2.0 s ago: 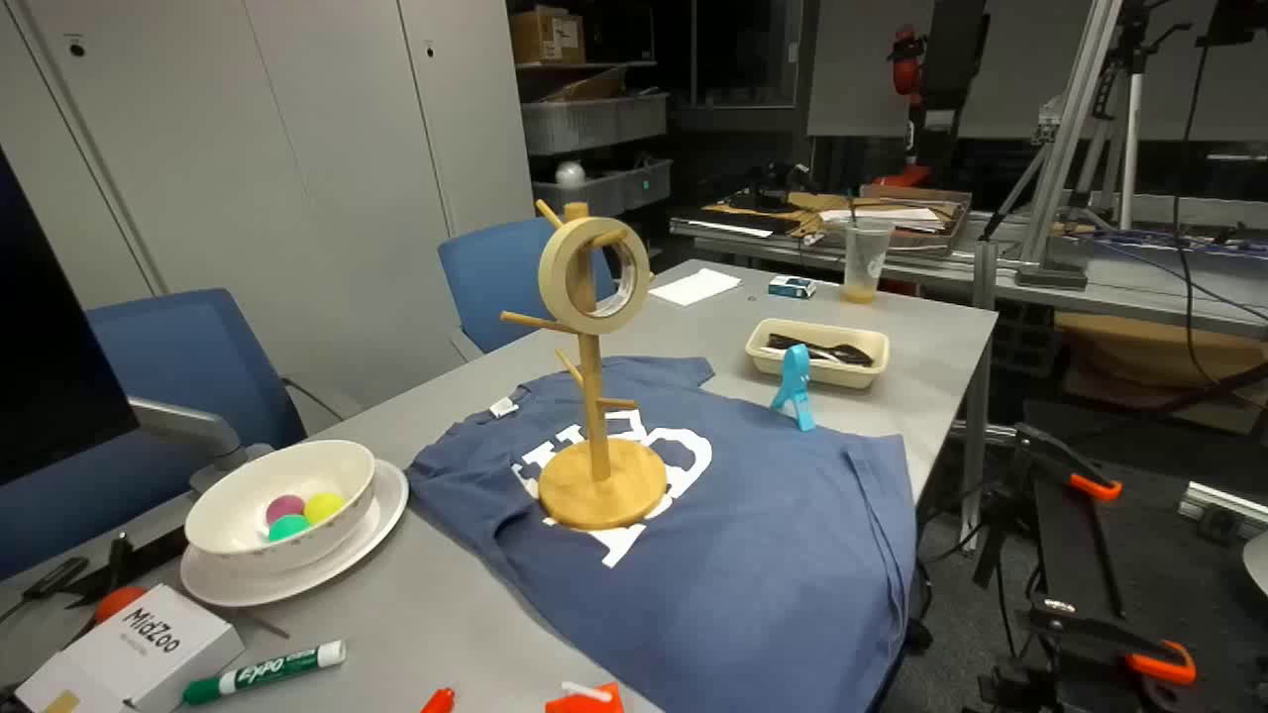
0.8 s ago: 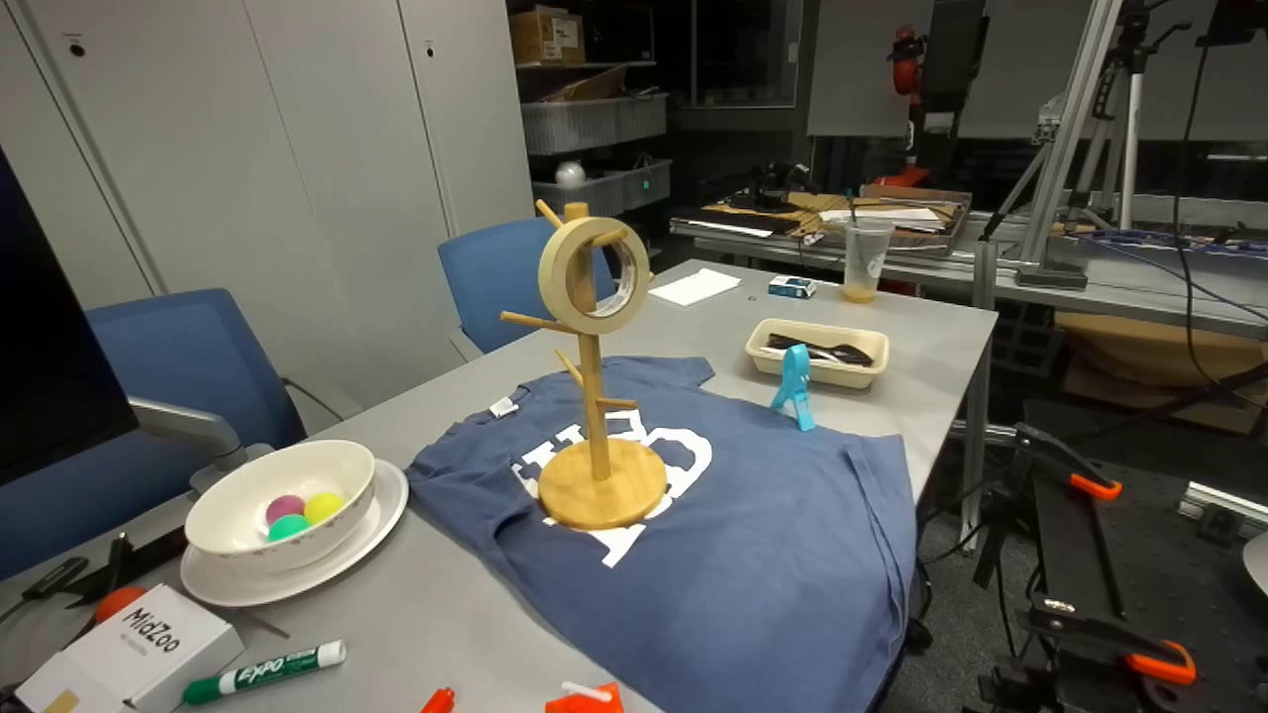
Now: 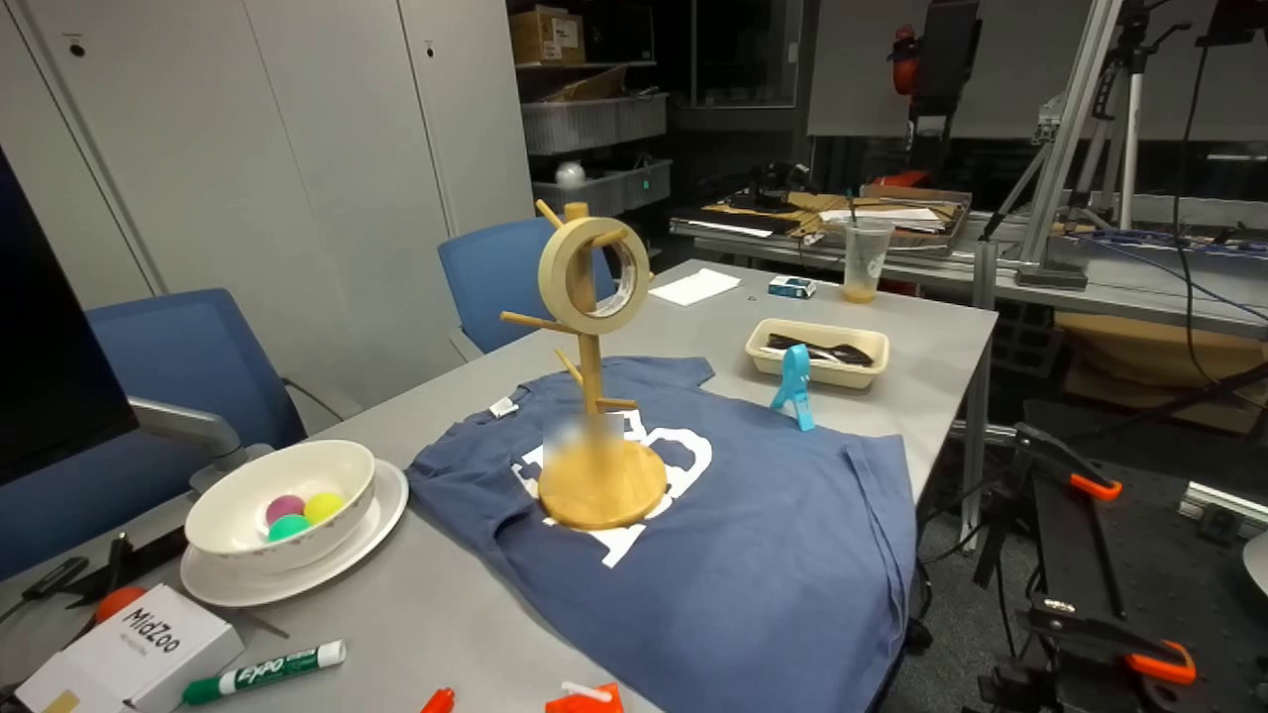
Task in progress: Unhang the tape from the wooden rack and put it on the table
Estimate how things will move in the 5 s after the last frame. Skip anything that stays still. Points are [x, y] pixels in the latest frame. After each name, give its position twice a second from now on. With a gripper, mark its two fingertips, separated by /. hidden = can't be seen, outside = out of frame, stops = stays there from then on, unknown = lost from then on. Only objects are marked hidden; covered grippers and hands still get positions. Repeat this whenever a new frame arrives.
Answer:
black two-finger gripper: [923, 170]/[935, 158] [852, 196]/[876, 182] [781, 218]/[815, 200] [729, 235]/[767, 212] [694, 245]/[734, 221] [672, 250]/[704, 226] [654, 253]/[676, 228] [636, 257]/[648, 231] [628, 252]/[636, 229] [623, 246]/[629, 225] [618, 240]/[622, 222]

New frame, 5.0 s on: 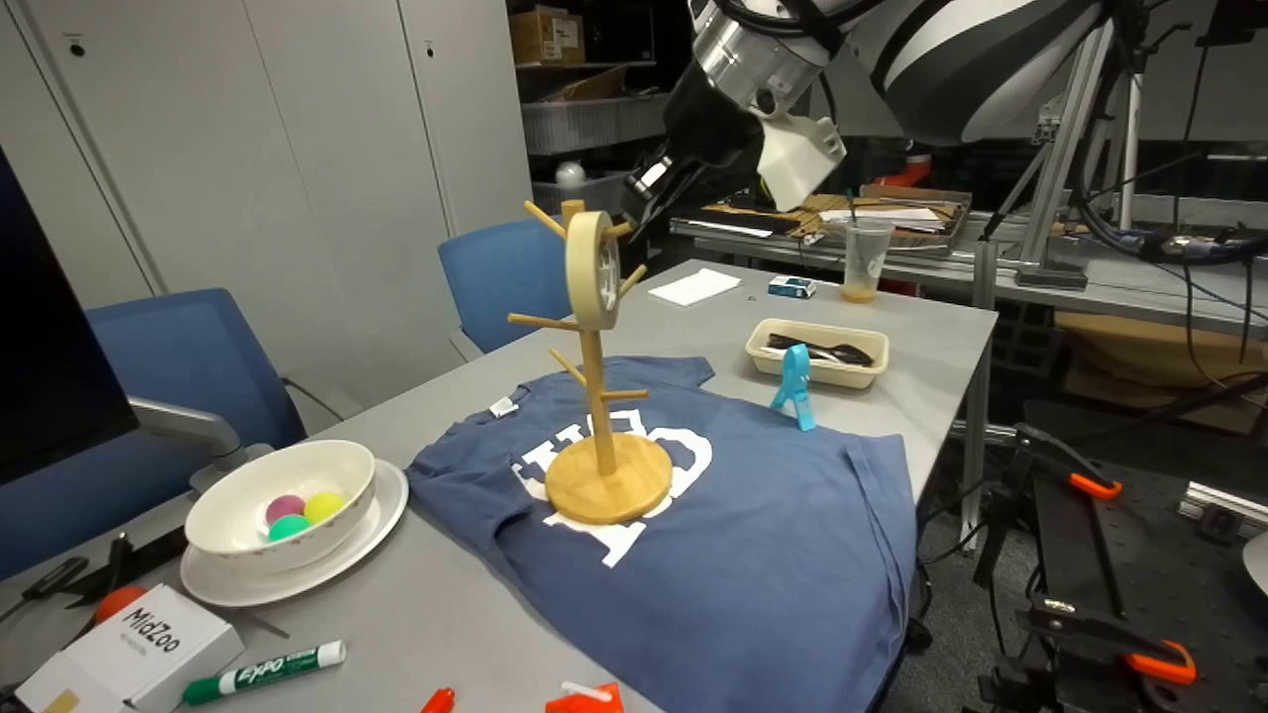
roll of beige masking tape: [592, 271] [599, 271] [605, 271] [595, 271] [599, 269] [608, 268] [625, 270] [648, 259] [671, 248] [702, 250] [761, 303]
black two-finger gripper: [618, 240]/[622, 222] [623, 238]/[624, 220] [627, 236]/[626, 218] [619, 254]/[614, 230] [628, 275]/[609, 249] [633, 274]/[618, 258] [649, 276]/[639, 266] [668, 266]/[660, 257] [688, 256]/[681, 249] [716, 256]/[710, 251] [777, 304]/[771, 298]

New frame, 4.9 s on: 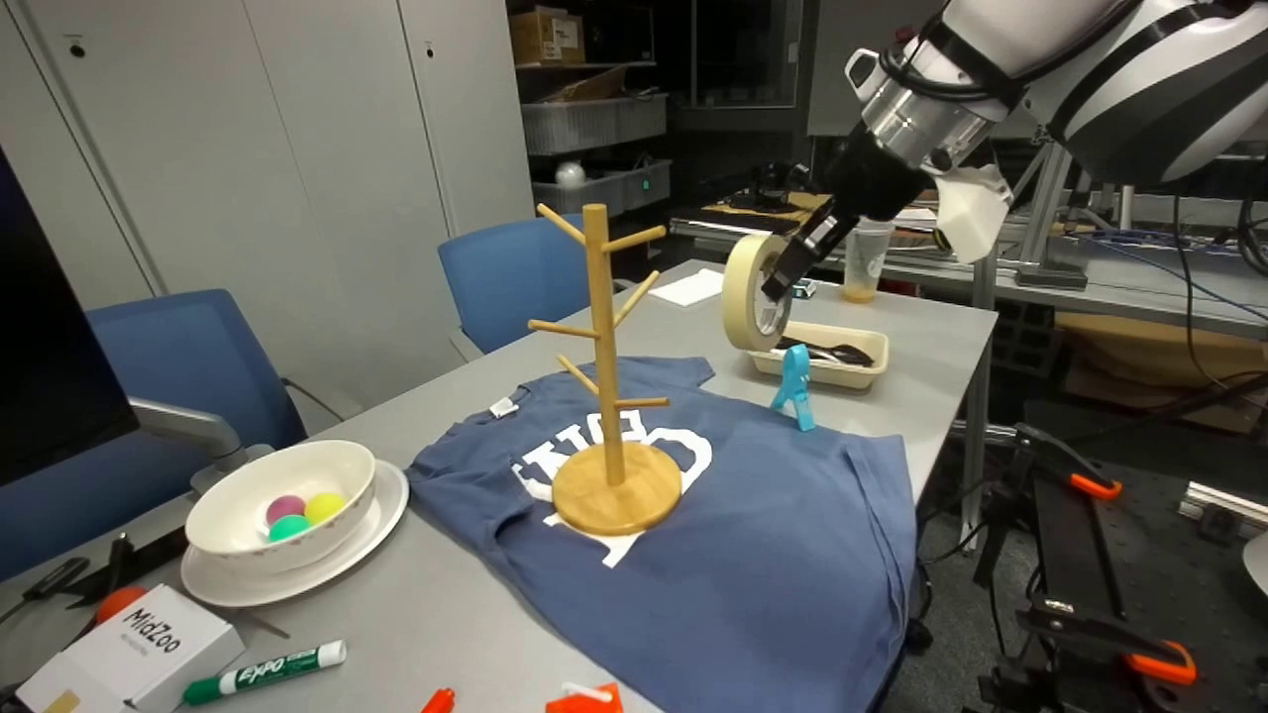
roll of beige masking tape: [757, 293] [784, 365] [747, 378] [730, 393] [713, 408] [699, 420] stops
black two-finger gripper: [773, 295]/[767, 289] [800, 361]/[794, 351] [765, 374]/[765, 362] [745, 387]/[756, 373] [725, 400]/[748, 384] [709, 407]/[743, 388] [709, 394]/[751, 370] [728, 360]/[774, 333] [754, 311]/[798, 283] [770, 267]/[813, 240] [782, 235]/[823, 209]

